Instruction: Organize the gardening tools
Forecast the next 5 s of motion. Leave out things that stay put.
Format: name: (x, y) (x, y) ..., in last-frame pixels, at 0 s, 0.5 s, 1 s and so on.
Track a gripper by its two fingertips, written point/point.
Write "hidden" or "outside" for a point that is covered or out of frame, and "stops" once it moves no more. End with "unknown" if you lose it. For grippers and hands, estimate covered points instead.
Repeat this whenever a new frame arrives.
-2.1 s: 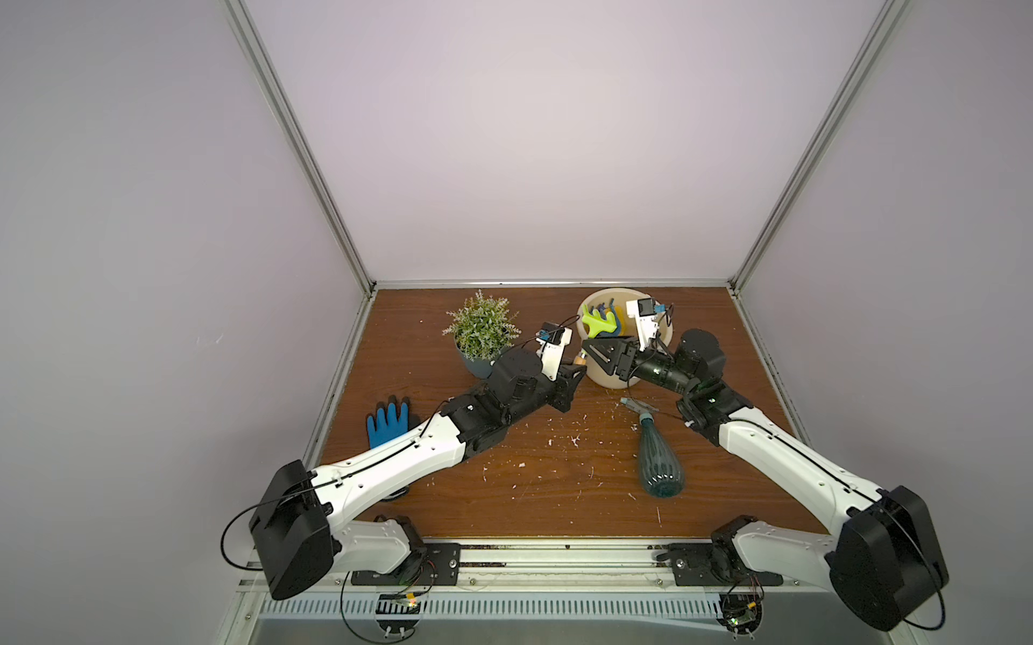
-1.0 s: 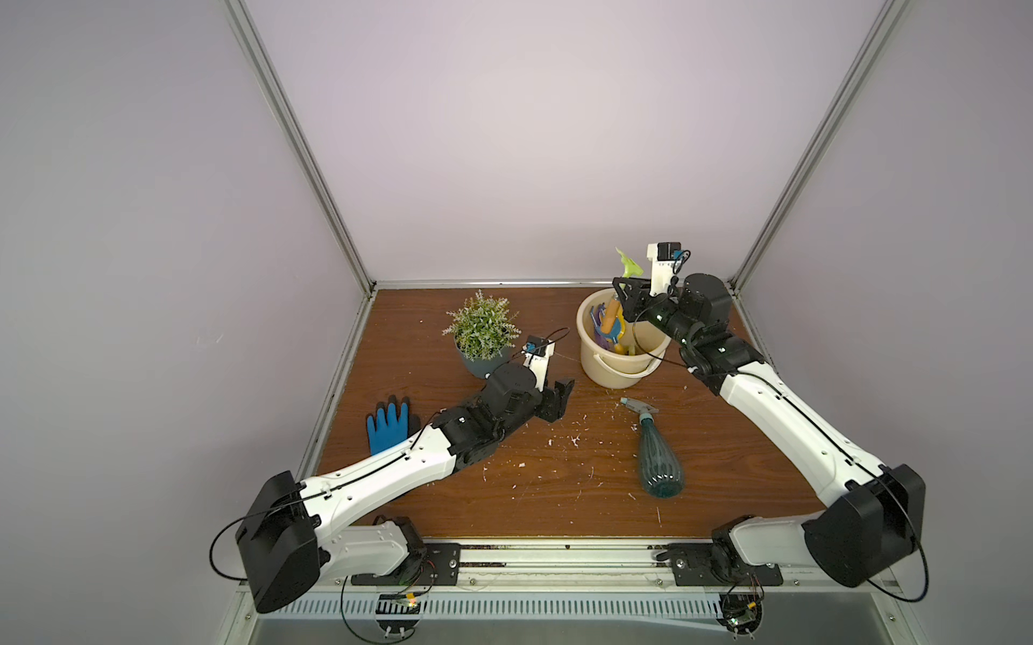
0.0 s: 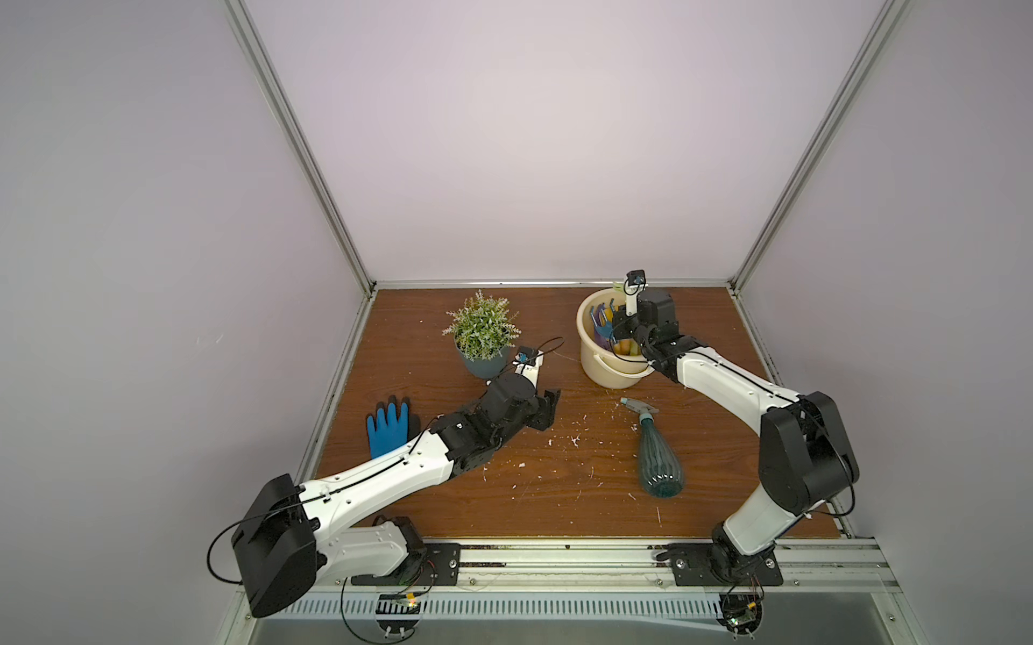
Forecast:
teal spray bottle: (655, 455) (655, 455) (655, 455) (655, 455) (655, 455) (655, 455) (655, 455) (655, 455) (660, 450) (676, 432) (683, 429)
robot's left gripper: (534, 385)/(559, 391) (533, 386)/(557, 392) (531, 386)/(557, 392) (547, 383)/(573, 391) stops
robot's right gripper: (621, 306)/(626, 306) (617, 307)/(629, 305) (624, 301)/(642, 300) (642, 334)/(669, 335) (650, 379)/(676, 385) (640, 405)/(664, 411) (636, 416)/(656, 421) (638, 416)/(649, 418) (644, 408)/(655, 411) (668, 384)/(680, 388) (681, 388)/(693, 393)

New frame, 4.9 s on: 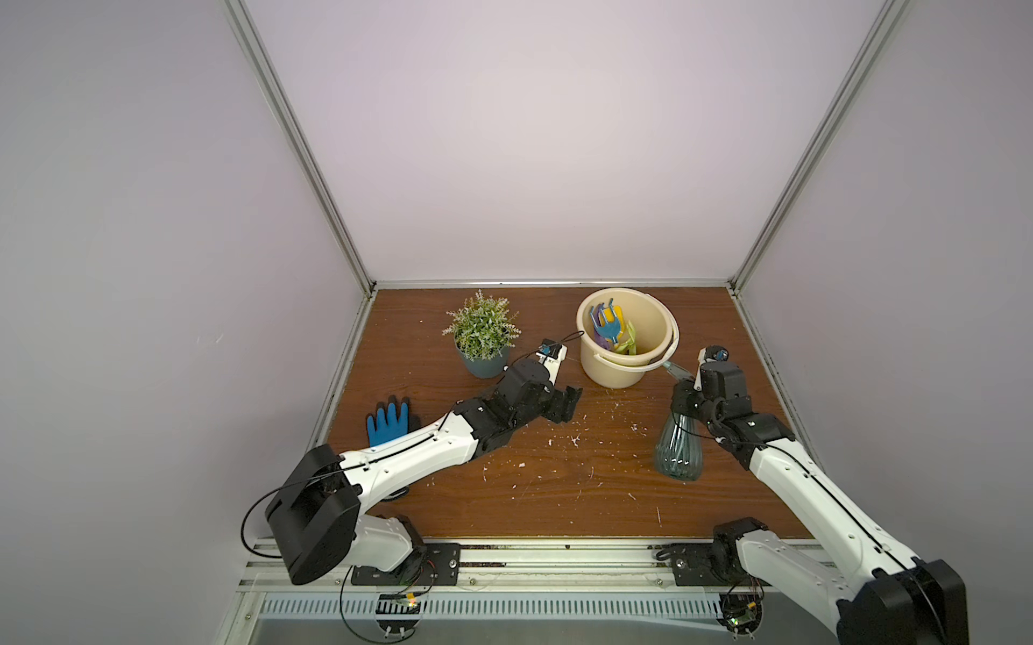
teal spray bottle: (681, 431) (696, 422) (666, 406) (639, 405) (633, 399) (630, 409) (630, 408) (625, 405) (619, 405) (617, 403) (642, 402)
robot's left gripper: (553, 378)/(581, 389) (557, 379)/(585, 391) (582, 368)/(609, 383) (585, 342)/(612, 356) (590, 336)/(614, 349) (592, 335)/(615, 350) (600, 344)/(614, 353) (609, 352)/(613, 354) (617, 356)/(620, 359) (613, 356)/(617, 359) (595, 344)/(620, 362)
robot's right gripper: (677, 386)/(690, 390) (701, 380)/(713, 385) (664, 346)/(674, 345) (622, 360)/(630, 354) (621, 356)/(630, 350) (608, 367)/(618, 360) (611, 367)/(621, 360) (604, 369)/(621, 358) (600, 363)/(620, 352) (606, 366)/(616, 360) (632, 367)/(644, 363)

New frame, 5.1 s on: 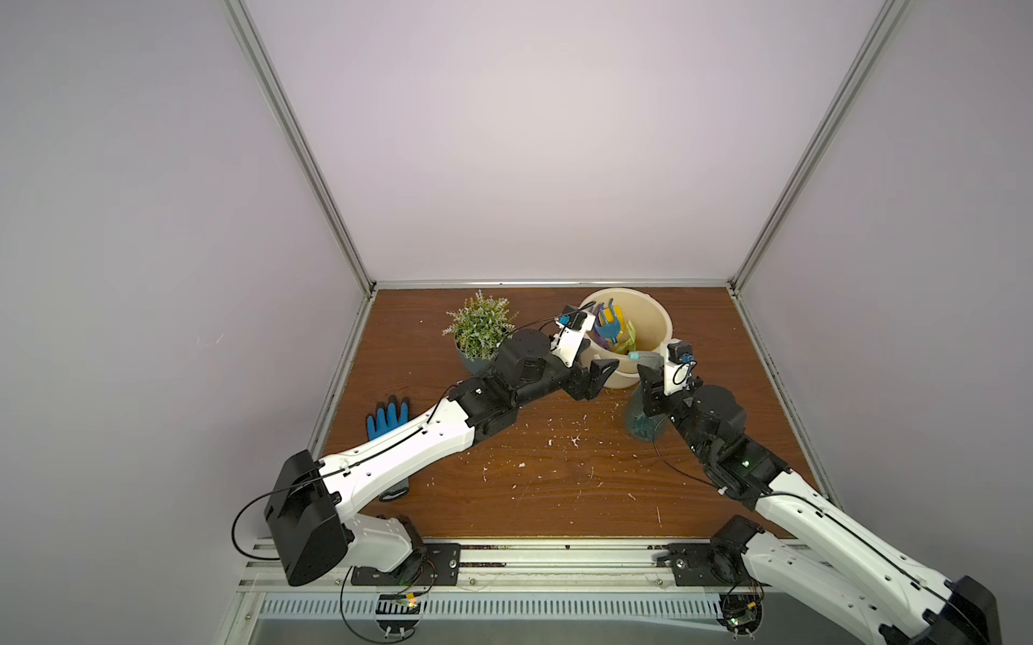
teal spray bottle: (646, 402) (684, 384) (688, 373) (675, 372) (667, 373) stops
robot's left gripper: (590, 344)/(616, 361) (568, 353)/(595, 366) (562, 357)/(589, 369) (558, 358)/(585, 370) stops
robot's right gripper: (640, 363)/(653, 360) (696, 346)/(710, 348) (697, 336)/(710, 339) (681, 336)/(693, 337) (669, 337)/(681, 337) (664, 339)/(681, 340) (660, 345)/(684, 345) (667, 338)/(696, 339) (667, 339)/(696, 339) (670, 337)/(700, 335) (724, 345)/(736, 348)

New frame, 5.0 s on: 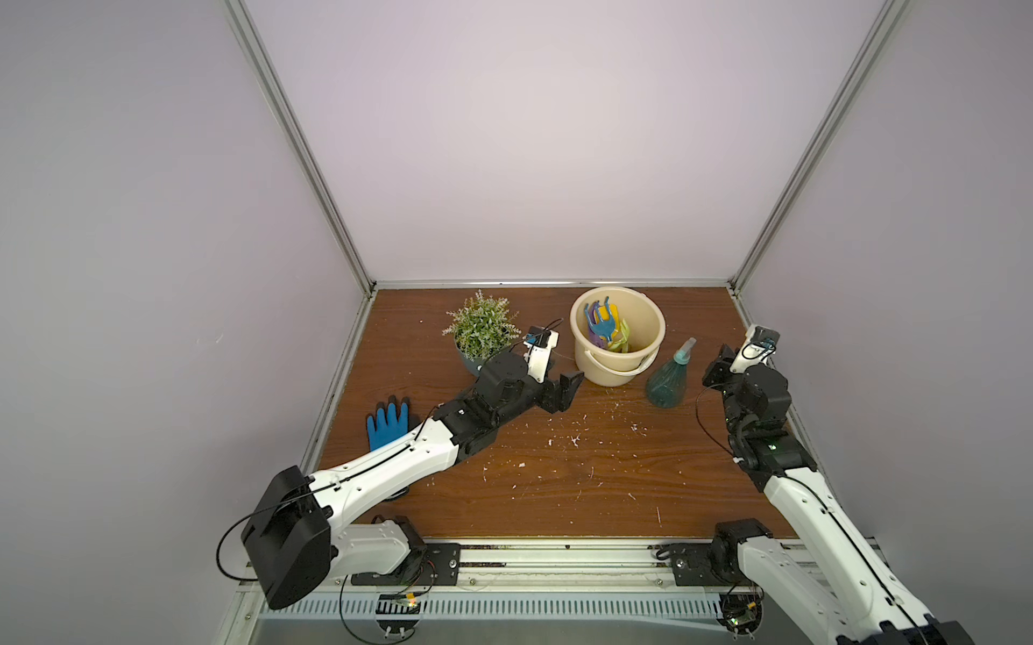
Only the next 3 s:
robot's left gripper: (555, 362)/(581, 373) (466, 354)/(499, 353) (400, 385)/(435, 372) (386, 396)/(419, 383) (393, 387)/(425, 377) (395, 382)/(432, 374) (395, 378)/(434, 370)
robot's right gripper: (724, 345)/(736, 348) (710, 383)/(737, 392) (702, 371)/(730, 381) (696, 373)/(725, 380) (684, 377)/(713, 381) (678, 375)/(718, 380) (673, 376)/(713, 379)

